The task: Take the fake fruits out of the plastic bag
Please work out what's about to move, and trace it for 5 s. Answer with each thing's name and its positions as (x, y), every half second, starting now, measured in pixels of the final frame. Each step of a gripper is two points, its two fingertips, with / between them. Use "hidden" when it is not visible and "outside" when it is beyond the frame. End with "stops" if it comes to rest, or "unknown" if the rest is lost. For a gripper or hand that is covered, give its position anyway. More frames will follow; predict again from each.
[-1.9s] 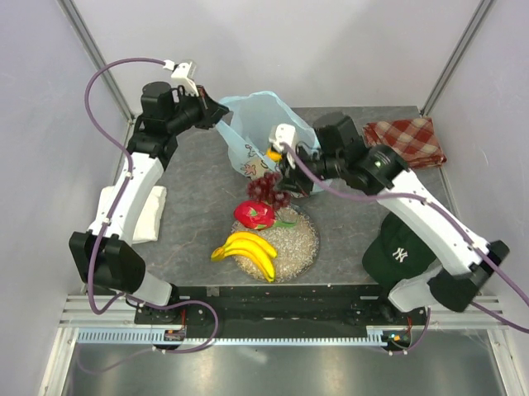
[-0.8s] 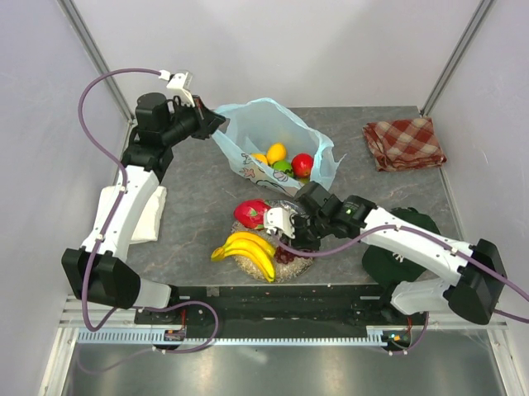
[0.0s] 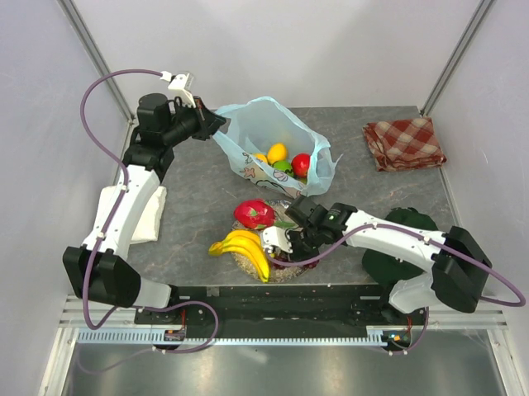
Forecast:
light blue plastic bag: (276, 148) (276, 146) (273, 145) (278, 152) (276, 157) (270, 158) (269, 162) (268, 167) (271, 162) (267, 153) (266, 152)
yellow bell pepper: (258, 161) (258, 161) hidden (261, 162) (259, 164) (256, 167) (258, 169) (259, 170) (255, 147) (271, 172) (285, 211)
robot's left gripper: (225, 119)/(225, 119) (227, 120)/(227, 120) (230, 123)/(230, 123) (230, 137)/(230, 137) (225, 160)/(225, 160) (223, 163)/(223, 163) (224, 170)/(224, 170) (220, 167)/(220, 167) (221, 163)/(221, 163) (217, 143)/(217, 143) (218, 128)/(218, 128)
robot's right gripper: (295, 262)/(295, 261) (303, 269)/(296, 245) (280, 207)/(278, 178) (283, 177)/(286, 167) (285, 172)/(290, 162) (257, 173)/(270, 155) (247, 165)/(265, 152) (249, 171)/(264, 162) (247, 157)/(261, 147) (256, 159)/(266, 143) (281, 223)/(277, 201)

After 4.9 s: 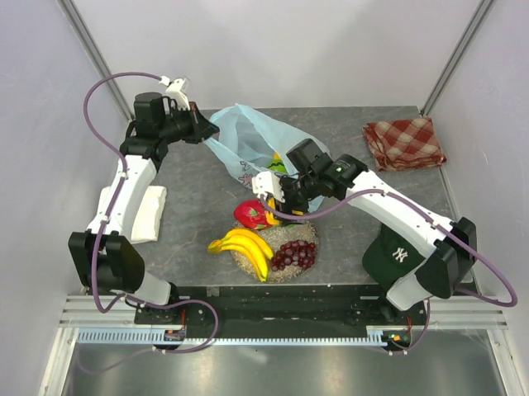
light blue plastic bag: (266, 152) (265, 150) (264, 149) (267, 149) (269, 151) (272, 153) (276, 155) (276, 159) stops
yellow bell pepper: (283, 211) (299, 213) (297, 211) (291, 212) stops
robot's left gripper: (218, 128)/(218, 128) (217, 128)/(217, 128) (217, 129)/(217, 129) (219, 131)/(219, 131) (222, 130)/(222, 130) (230, 130)/(230, 130) (233, 139)/(233, 139) (230, 154)/(230, 154) (229, 163)/(229, 163) stops
robot's right gripper: (281, 223)/(277, 201) (300, 226)/(299, 207) (289, 214)/(293, 198) (284, 218)/(289, 204) (285, 216)/(293, 196) (286, 181)/(293, 154) (252, 154)/(254, 149) (272, 162)/(275, 158) (299, 174)/(309, 161) (293, 168)/(309, 153) (295, 161)/(312, 152)

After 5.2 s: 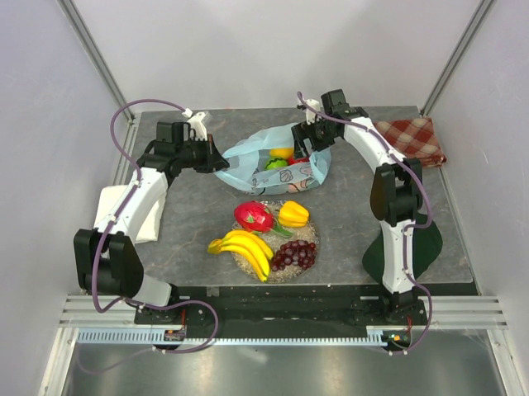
red apple: (298, 162) (298, 158) (296, 152) (296, 136) (306, 123) (322, 115) (298, 145) (294, 165) stops
orange-green mango: hidden hidden hidden hidden hidden hidden (287, 162) (276, 156) stops
yellow lemon: (282, 153) (280, 158) (282, 153) (284, 152) (285, 151) (285, 150) (284, 148) (286, 138) stops
small green striped melon: (276, 166) (271, 167) (271, 167) (271, 166) (269, 163) (265, 159) (264, 161) stops
robot's left gripper: (228, 164)/(228, 164) (228, 163)/(228, 163) (228, 162)/(228, 162) (227, 159)/(227, 159) (226, 158)/(226, 158) (207, 147)/(207, 147) (218, 146)/(218, 146) (229, 145)/(229, 145) stops
robot's right gripper: (295, 158)/(312, 150) (289, 166)/(306, 158) (289, 159)/(303, 152) (298, 137)/(305, 141) (299, 115)/(299, 122) (323, 113)/(327, 120) (286, 161)/(295, 150) (291, 172)/(306, 158) (291, 138)/(304, 124) (274, 149)/(282, 140) (280, 159)/(295, 154)

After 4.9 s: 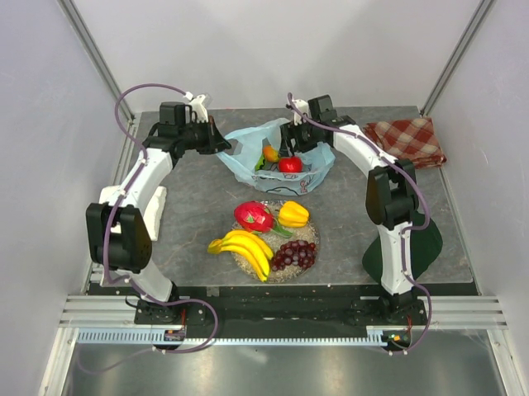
red apple: (290, 165) (287, 166) (284, 166) (283, 166) (286, 151) (286, 181) (282, 212) (275, 236) stops
robot's left gripper: (231, 146)/(231, 146) (232, 147)/(232, 147) (231, 147)/(231, 147) (230, 147)/(230, 147) (230, 147)/(230, 147) (229, 147)/(229, 147) (228, 142)/(228, 142) (225, 137)/(225, 137) (226, 136)/(226, 136) (231, 137)/(231, 137) (232, 137)/(232, 137)
robot's right gripper: (279, 156)/(293, 150) (281, 166)/(300, 161) (277, 174)/(297, 169) (273, 164)/(292, 160) (276, 156)/(291, 151) (285, 159)/(296, 144) (270, 234)/(269, 214) (267, 243)/(267, 225) (263, 238)/(264, 214) (271, 161)/(283, 143) (261, 163)/(269, 152)

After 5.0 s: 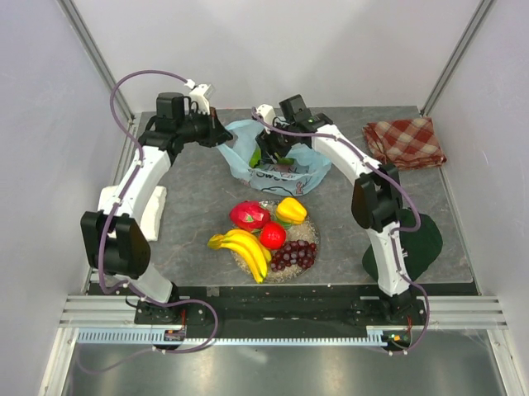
light blue plastic bag: (276, 158) (275, 159) (274, 160) (274, 161) (273, 153) (276, 150) (282, 156) (285, 158) stops
orange-green mango: (274, 153) (275, 154) (277, 154) (280, 156) (280, 137) (286, 133) (296, 153) (299, 163) (300, 164) (303, 165) hidden
yellow lemon: hidden hidden hidden hidden (278, 158) (279, 161) (280, 165) (281, 166) (281, 166) (282, 165) (286, 168)
small green striped melon: (257, 157) (258, 158) (259, 158) (259, 158) (259, 156) (262, 156) (268, 160) (271, 163) stops
dark green avocado: (286, 160) (288, 158) (291, 157) (296, 162) (300, 152) hidden hidden hidden hidden hidden hidden
robot's left gripper: (232, 136)/(232, 136) (231, 146)/(231, 146) (230, 147)/(230, 147) (230, 147)/(230, 147) (230, 148)/(230, 148) (230, 144)/(230, 144) (233, 141)/(233, 141) (239, 144)/(239, 144) stops
robot's right gripper: (262, 162)/(270, 152) (263, 159)/(273, 145) (275, 158)/(286, 142) (281, 166)/(289, 151) (277, 145)/(286, 131) (275, 147)/(282, 139) (282, 159)/(294, 149) (283, 140)/(297, 126) (279, 162)/(291, 150) (289, 167)/(304, 156) (299, 176)/(315, 165)

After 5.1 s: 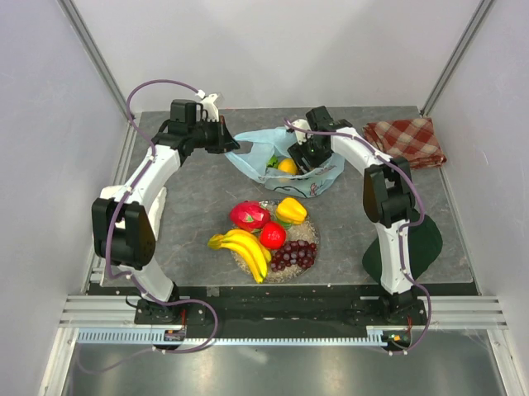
robot's left gripper: (240, 146)/(240, 146) (240, 146)/(240, 146) (240, 146)/(240, 146) (239, 157)/(239, 157) (239, 154)/(239, 154) (238, 154)/(238, 154) (239, 154)/(239, 154) (239, 153)/(239, 153) (242, 150)/(242, 150) stops
robot's right gripper: (301, 175)/(314, 165) (298, 155)/(304, 150) (293, 137)/(302, 129) (315, 190)/(320, 186) (311, 168)/(323, 159) (308, 179)/(327, 172) (305, 192)/(325, 186) (309, 167)/(327, 153) (291, 166)/(300, 162) (289, 163)/(306, 156) (297, 160)/(317, 152)

